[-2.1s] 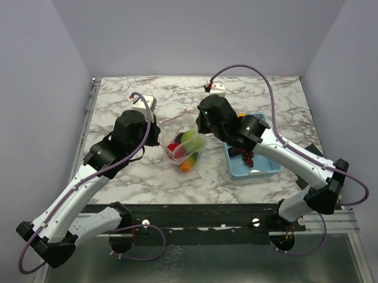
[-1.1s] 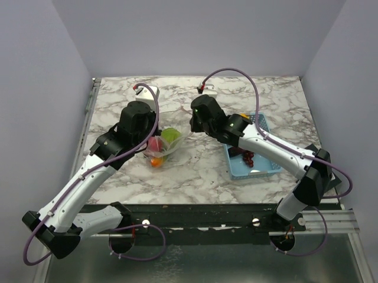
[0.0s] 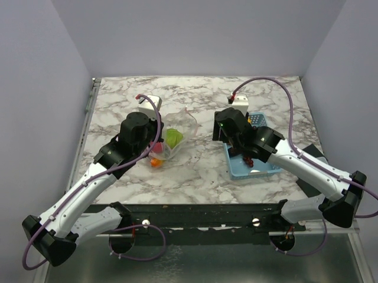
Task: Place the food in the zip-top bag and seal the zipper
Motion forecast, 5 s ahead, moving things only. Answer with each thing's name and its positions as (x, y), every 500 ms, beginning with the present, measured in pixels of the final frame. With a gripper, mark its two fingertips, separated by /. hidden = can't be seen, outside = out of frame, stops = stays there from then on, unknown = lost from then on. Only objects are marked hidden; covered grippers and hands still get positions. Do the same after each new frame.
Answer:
yellow bell pepper: (242, 124) (242, 124) (242, 124) (242, 124) (242, 124) (242, 125) (243, 125) (243, 124) (244, 124) (244, 133) (243, 144)
small orange pumpkin: hidden hidden (233, 136) (233, 136) (233, 136) (233, 136) (233, 136) (234, 142) (236, 150) (239, 158) (241, 166)
bunch of red grapes: (251, 148) (251, 148) (251, 148) (251, 148) (251, 148) (251, 148) (251, 148) (252, 147) (254, 146) (256, 153) (258, 161)
blue plastic basket: (250, 146) (250, 146) (250, 146) (250, 146) (250, 146) (250, 146) (250, 146) (250, 147) (250, 148) (253, 153) (257, 160)
long purple eggplant: (244, 147) (244, 147) (244, 147) (244, 147) (244, 147) (244, 147) (244, 146) (247, 157) (250, 171) (253, 179) (256, 186)
robot's right gripper: (215, 129)/(231, 129) (232, 139)/(248, 142) (241, 133)/(257, 138) (237, 122)/(257, 126) (235, 119)/(255, 121) (234, 124)/(253, 125) (237, 124)/(251, 125) (241, 116)/(255, 118) (240, 118)/(255, 120) (239, 140)/(253, 141) (238, 142)/(252, 144)

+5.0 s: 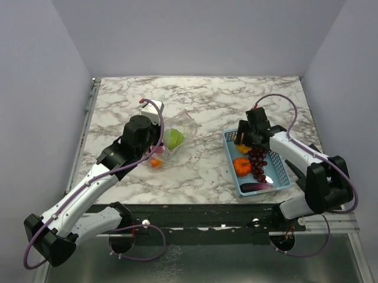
yellow bell pepper: (243, 144) (245, 145) (245, 134) (227, 126) (196, 126) (183, 129) (181, 136) (181, 140) stops
robot's right gripper: (238, 142)/(252, 144) (240, 143)/(254, 145) (240, 132)/(255, 134) (221, 128)/(235, 127) (191, 128)/(206, 124) (178, 131)/(193, 126) (173, 133)/(193, 127) (177, 131)/(198, 125) (202, 131)/(223, 128) (227, 149)/(248, 149) (241, 156)/(261, 160)

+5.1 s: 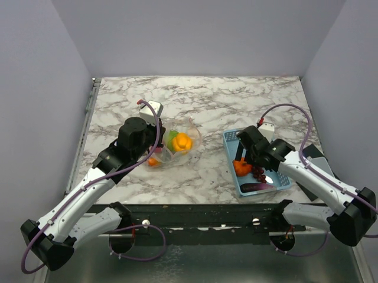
small orange pumpkin: (242, 166) (242, 166) (242, 167) (242, 167) (243, 158) (245, 142) (231, 130) (196, 130) (183, 132) (175, 141) (175, 142)
robot's right gripper: (241, 156)/(261, 161) (237, 157)/(257, 166) (236, 159)/(253, 170) (238, 162)/(250, 171) (243, 157)/(255, 167) (242, 135)/(255, 145) (225, 125)/(239, 130) (189, 127)/(203, 126) (176, 131)/(191, 129) (167, 140)/(182, 137) (165, 140)/(185, 135)

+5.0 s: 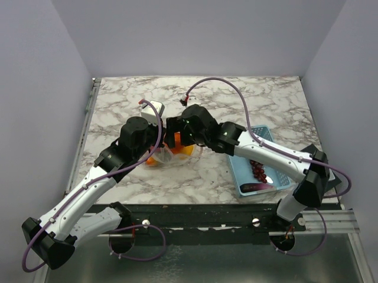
clear zip-top bag: (172, 147) (172, 147) (172, 146) (172, 146) (179, 142) (182, 144) (181, 139) stops
yellow bell pepper: (184, 147) (184, 147) (184, 146) (183, 145) (189, 141) (191, 143) (189, 140) (188, 138) (188, 142) stops
small orange pumpkin: (175, 142) (174, 143) (174, 143) (172, 141) (175, 147) (177, 153) (173, 147) (170, 142) (171, 145) stops
red apple: (155, 147) (155, 147) (155, 147) hidden (171, 154) (171, 155) (168, 147) (167, 139) stops
orange-green mango: (154, 160) (153, 160) (153, 160) (153, 159) (178, 163) (186, 168) (180, 162) (174, 156) (170, 156) stops
dark purple plum: hidden hidden hidden hidden (181, 141) (179, 144) (177, 137) (175, 131) stops
robot's left gripper: (165, 128)/(165, 128) (165, 128)/(165, 128) (166, 129)/(166, 129) (166, 129)/(166, 129) (159, 125)/(159, 125) (166, 141)/(166, 141) (164, 116)/(164, 116) (165, 122)/(165, 122) stops
robot's right gripper: (165, 140)/(185, 135) (182, 138)/(201, 136) (196, 147)/(209, 148) (199, 149)/(199, 149) (197, 123)/(197, 123) (201, 131)/(201, 131) (200, 117)/(200, 117) (206, 129)/(206, 129) (207, 128)/(219, 129) (228, 142)/(243, 145) (245, 151)/(265, 157)

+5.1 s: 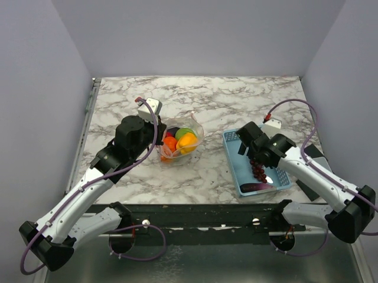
bunch of red grapes: (258, 162) (258, 162) (257, 162) (255, 160) (253, 143) (252, 127) (238, 115) (210, 118) (194, 116) (188, 122) (185, 133)
robot's right gripper: (247, 150)/(267, 157) (248, 149)/(267, 157) (250, 152)/(264, 157) (257, 153)/(258, 153) (258, 143)/(259, 143) (256, 127)/(257, 127) (241, 115)/(242, 115) (214, 117)/(215, 116) (194, 116)/(195, 115) (188, 128)/(189, 127) (186, 138)/(187, 136)

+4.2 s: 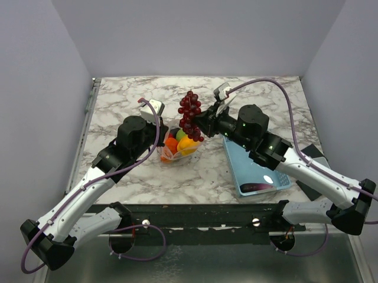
clear zip-top bag: (180, 141) (178, 142) (176, 143) (174, 144) stops
yellow bell pepper: (187, 145) (184, 147) (181, 150) (178, 152) (177, 149) (176, 147) (174, 147) (172, 151) stops
bunch of red grapes: (190, 116) (187, 127) (183, 138) (180, 149) (178, 146) (177, 142) (176, 142) (176, 145) stops
green cabbage: (185, 137) (184, 136) (183, 136) (182, 135) hidden hidden hidden (174, 133) stops
orange-green mango: (169, 155) (167, 153) (164, 152) (161, 150) stops
robot's right gripper: (191, 116)/(192, 116) (187, 134)/(188, 134) (186, 140)/(186, 139) (184, 150)/(185, 149) (183, 143)/(183, 142) (175, 132)/(179, 128) (172, 132)/(184, 122) (181, 131)/(195, 124) (192, 147)/(201, 146) (189, 156)/(197, 157) (188, 159)/(192, 160)

